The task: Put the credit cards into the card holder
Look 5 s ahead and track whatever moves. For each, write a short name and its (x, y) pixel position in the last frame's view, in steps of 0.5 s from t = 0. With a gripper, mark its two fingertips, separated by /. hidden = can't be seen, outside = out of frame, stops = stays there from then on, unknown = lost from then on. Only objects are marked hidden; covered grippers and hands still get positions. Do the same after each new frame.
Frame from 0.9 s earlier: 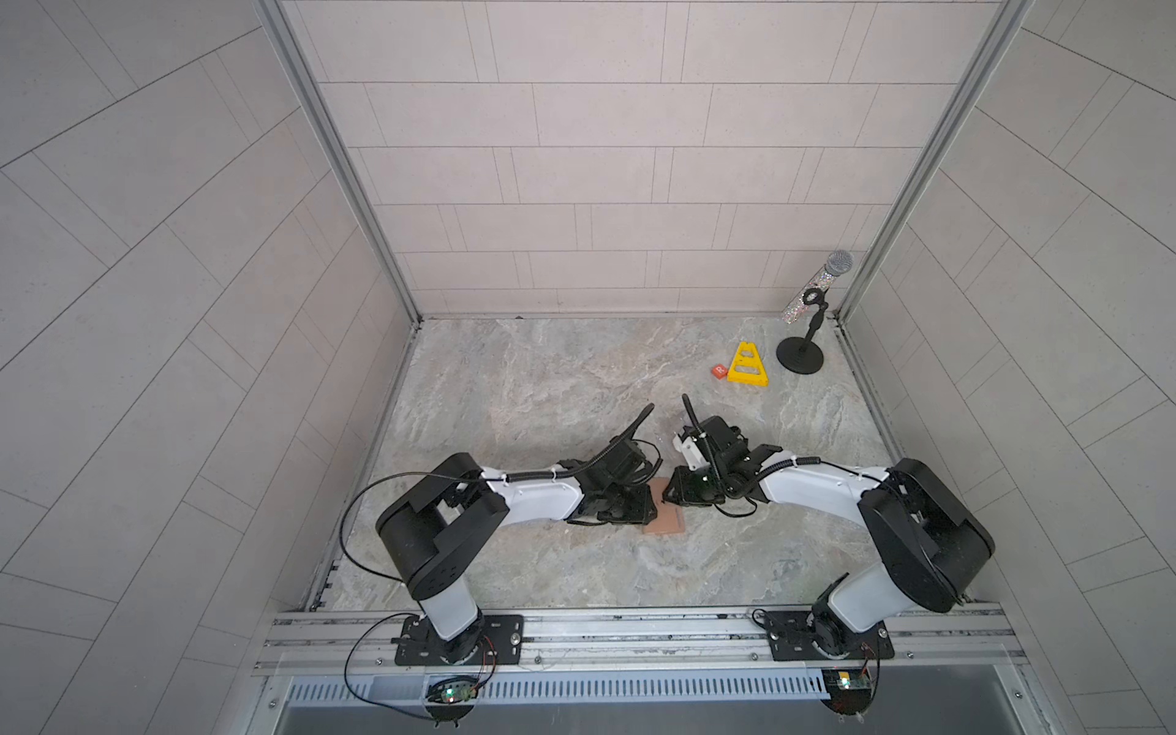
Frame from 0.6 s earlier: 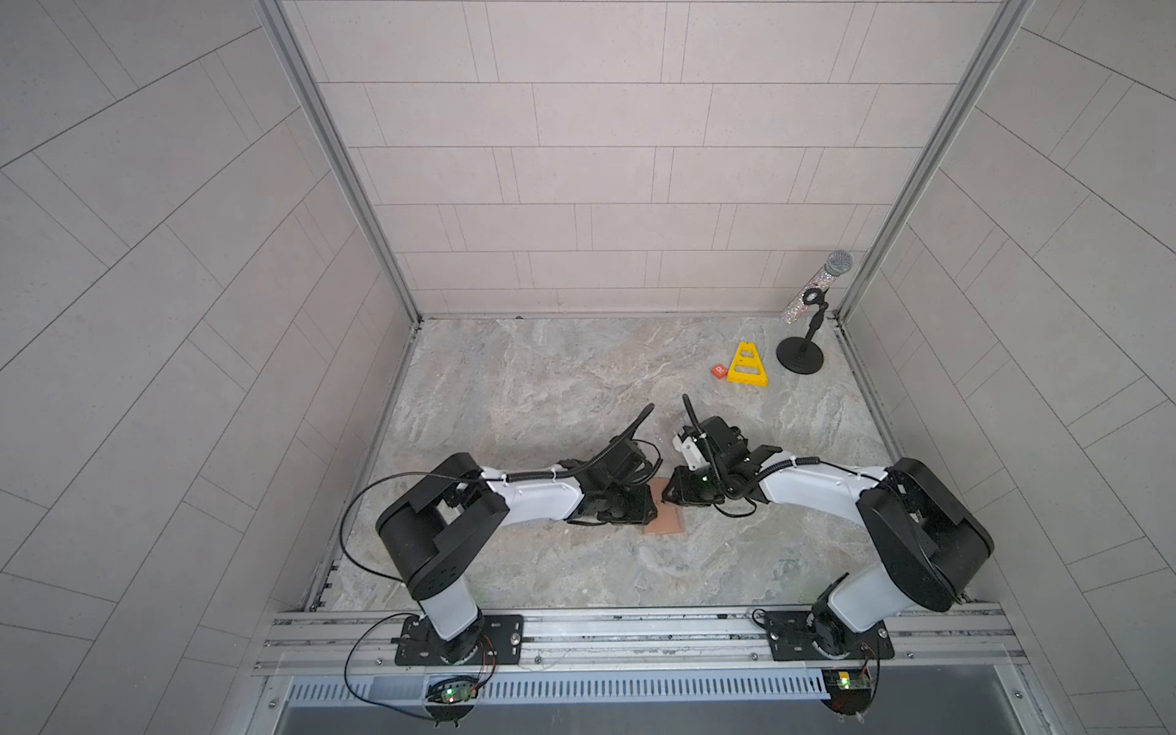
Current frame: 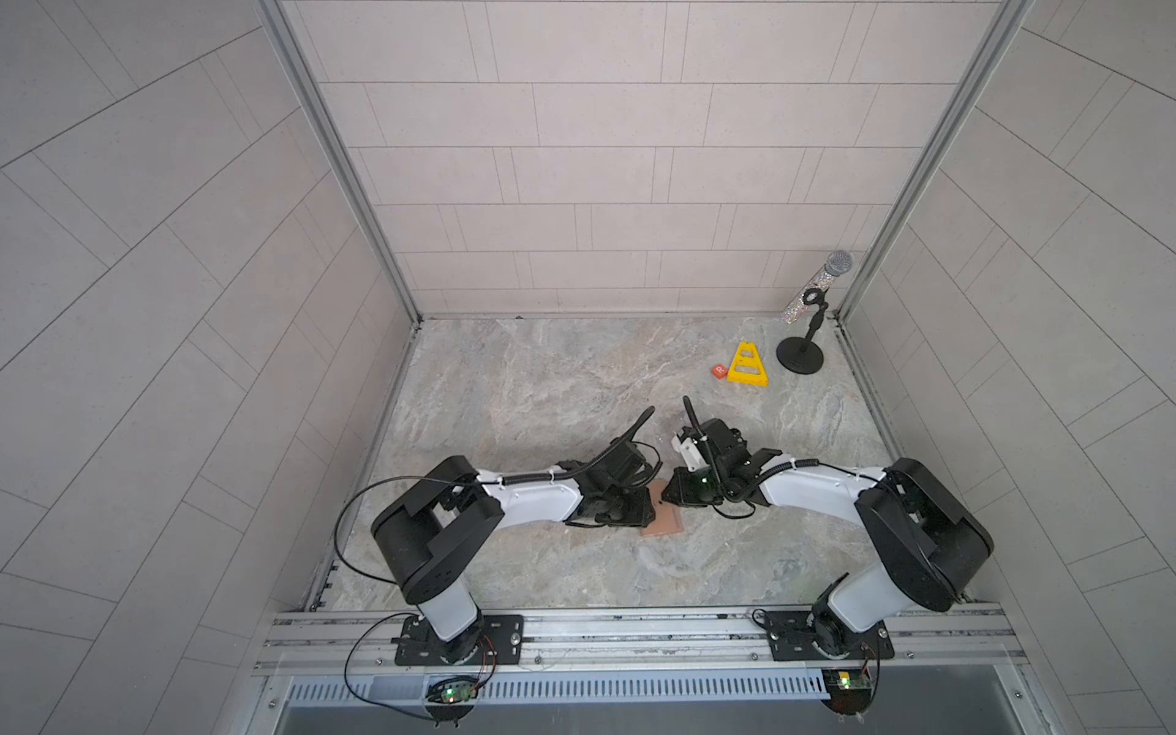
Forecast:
left gripper: (652, 520)/(652, 511) (655, 511)/(656, 501) (658, 508)/(660, 499) (661, 509)/(661, 500) (661, 510)/(662, 502) (661, 507)/(659, 500) (658, 500)/(658, 495) (649, 483)/(649, 477) (590, 423)/(572, 411) (549, 423)/(506, 416) (514, 425)/(450, 424)
right gripper: (661, 500)/(661, 492) (658, 502)/(660, 494) (660, 502)/(661, 494) (661, 502)/(661, 494) (660, 502)/(661, 494) (660, 503)/(661, 495) (665, 505)/(667, 498) (672, 493)/(672, 484) (762, 427)/(782, 420) (777, 426)/(818, 425) (783, 427)/(842, 433)

